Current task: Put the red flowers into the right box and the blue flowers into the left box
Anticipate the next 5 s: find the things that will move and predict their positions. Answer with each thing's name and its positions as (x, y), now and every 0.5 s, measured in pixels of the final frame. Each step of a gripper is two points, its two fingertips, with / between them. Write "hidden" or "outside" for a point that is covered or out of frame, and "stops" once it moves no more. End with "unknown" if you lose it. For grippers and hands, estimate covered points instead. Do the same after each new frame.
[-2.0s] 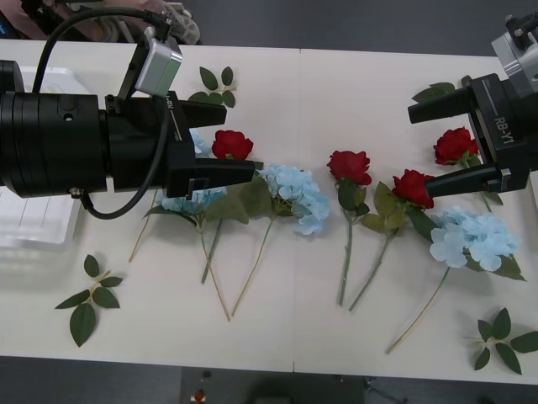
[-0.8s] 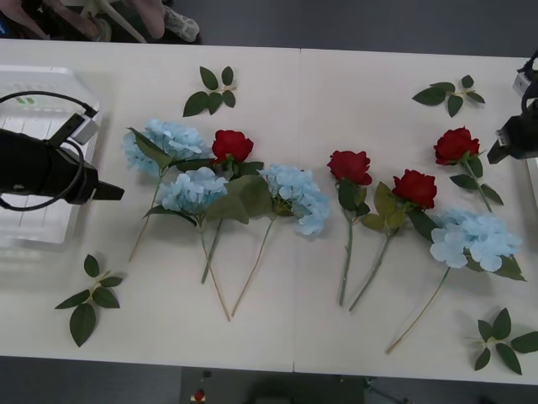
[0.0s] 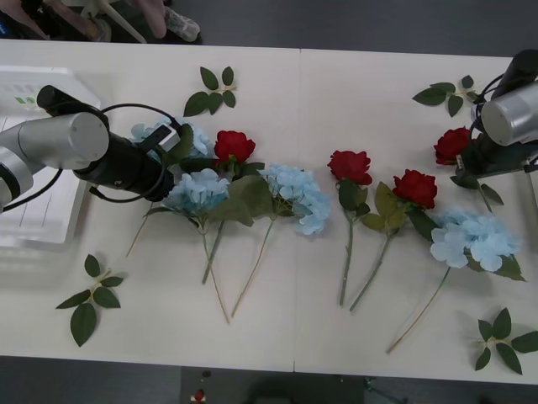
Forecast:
blue hydrangea: (168, 169) (171, 154) (65, 108) (7, 93) (20, 127) stops
blue hydrangea: (200, 223) (200, 223) (200, 223) (200, 223) (200, 223) (200, 223) (200, 223) (200, 223) (196, 211) (175, 187) (7, 122)
red rose: (470, 173) (470, 173) (482, 165) (489, 160) hidden hidden hidden hidden hidden hidden hidden
left gripper: (171, 183)/(160, 178) (166, 173)/(163, 170) outside outside outside (91, 125)/(82, 122) (163, 216)/(156, 214) (222, 219)/(202, 215) (201, 216)/(197, 213) (171, 192)/(166, 189) outside
right gripper: (473, 174)/(458, 173) (471, 175)/(465, 174) (481, 161)/(476, 160) (488, 152)/(483, 151) outside outside (528, 161)/(506, 159) (503, 240)/(468, 205) (484, 270)/(455, 242) (451, 271)/(431, 257) (452, 266)/(447, 262)

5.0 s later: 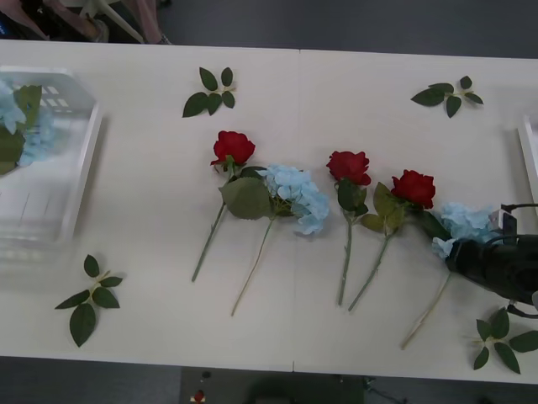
blue hydrangea: (7, 122) (13, 141) stops
blue hydrangea: (460, 255) (461, 246) (448, 195) (380, 114) (345, 83) (337, 82) (325, 83) (311, 84) (193, 74) (76, 63) hidden
red rose: (229, 185) (229, 185) (229, 185) (237, 189) stops
left gripper: outside outside (155, 142)/(146, 140) (219, 174)/(210, 171) (236, 167)/(228, 164) (213, 148)/(206, 145) (260, 158)/(253, 155) (326, 175)/(319, 172) outside outside outside
right gripper: (452, 266)/(447, 262) (452, 254)/(447, 251) (446, 206)/(441, 203) (377, 132)/(372, 128) (344, 103)/(339, 98) (336, 100)/(331, 96) (323, 102)/(318, 97) (309, 104)/(303, 98) (334, 134)/(324, 127) (358, 164)/(345, 157) (390, 206)/(376, 204)

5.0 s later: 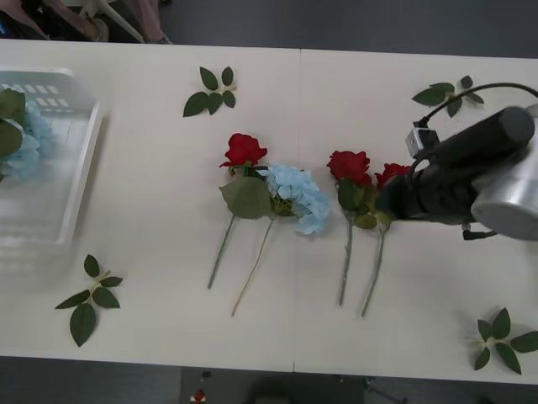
blue hydrangea: (277, 216) (277, 216) (277, 216) (277, 216) (276, 215) (272, 212) (268, 210) (270, 203) (279, 191) (289, 178) (292, 172)
blue hydrangea: hidden (27, 153) (40, 168) stops
red rose: (240, 189) (240, 189) (240, 189) (240, 189) (239, 189) (238, 187) (236, 186) (236, 180) (237, 166) (238, 153) (227, 151)
red rose: (386, 219) (386, 219) (386, 219) (389, 214) (394, 208) hidden hidden hidden hidden hidden hidden
left gripper: outside outside outside outside (188, 179)/(181, 176) (212, 188)/(205, 185) (236, 197)/(229, 193) (251, 185)/(245, 182) (254, 142)/(247, 139) (258, 100)/(250, 97) (240, 87)/(232, 84)
right gripper: (390, 206)/(376, 204) (395, 204)/(382, 200) (394, 221)/(381, 218) (390, 214)/(385, 211) (395, 206)/(390, 204) outside outside outside outside (511, 140)/(504, 136) (485, 167)/(500, 147)

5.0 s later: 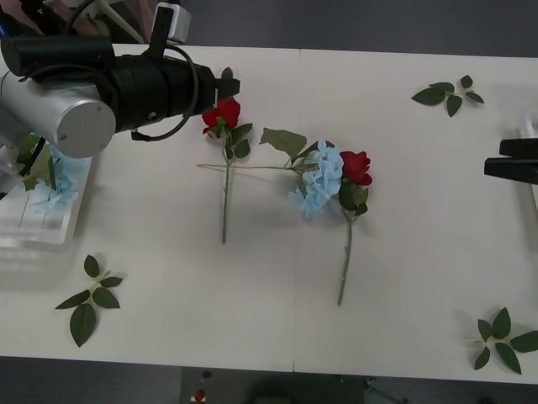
blue hydrangea: (292, 172) (292, 172) (292, 172) (291, 171) (290, 170) (287, 170) (280, 171) stops
red rose: (227, 151) (227, 150) (227, 150) (229, 149) (239, 121) (286, 75) (376, 58) (393, 51) stops
red rose: (351, 208) (351, 208) (351, 208) (351, 208) (351, 208) (363, 199) (392, 177) (506, 105) hidden hidden hidden
left gripper: (240, 87)/(232, 84) (215, 166)/(207, 162) (243, 168)/(225, 163) (241, 157)/(229, 155) (242, 132)/(237, 130) (288, 76)/(284, 73) (391, 27)/(386, 23) (412, 12)/(408, 8) stops
right gripper: (485, 167)/(500, 147) (379, 221)/(387, 218) (343, 234)/(330, 225) (353, 214)/(333, 211) (353, 209)/(341, 207) (363, 200)/(357, 198) (392, 176)/(387, 173) outside outside outside outside

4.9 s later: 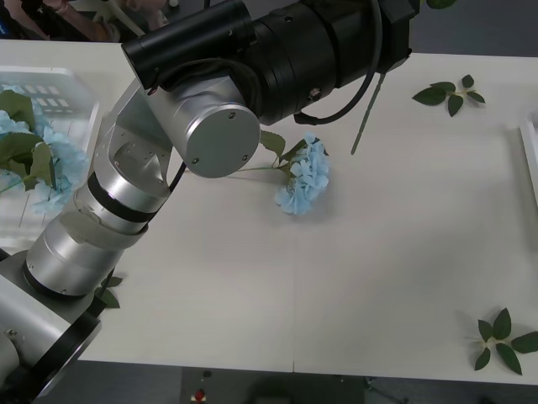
red rose: (393, 50) (393, 50) (393, 50) (393, 50) (391, 51) (402, 52) (438, 53) (474, 54) (498, 55) hidden hidden
left gripper: (412, 11)/(408, 7) (411, 11)/(407, 7) (411, 11)/(407, 7) (411, 11)/(407, 7) (411, 11)/(407, 7) (399, 17)/(394, 13) (361, 37)/(355, 33) (323, 56)/(316, 53) (265, 108)/(255, 102) (216, 186)/(204, 173) (254, 187)/(248, 169)
right gripper: outside (536, 135)/(521, 107) (476, 148)/(479, 120) (408, 141)/(418, 116) (354, 125)/(360, 109) (333, 116)/(337, 108) (373, 122)/(376, 115) (414, 128)/(416, 122) (440, 131)/(442, 126) outside outside

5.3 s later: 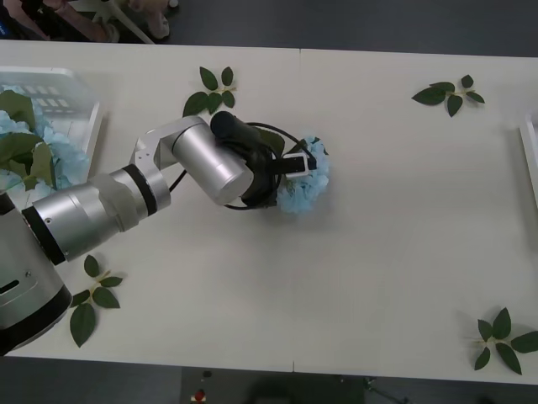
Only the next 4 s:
blue hydrangea: (279, 171) (280, 166) (232, 128) (32, 64) (16, 131) (3, 189) (3, 206) (3, 206) hidden
left gripper: (264, 181)/(261, 165) (263, 170)/(262, 165) (262, 157)/(261, 152) outside outside outside outside (142, 137)/(113, 101) (252, 186)/(224, 142)
right gripper: outside outside outside (534, 153)/(525, 110) (530, 178)/(508, 123) (526, 199)/(494, 133) stops

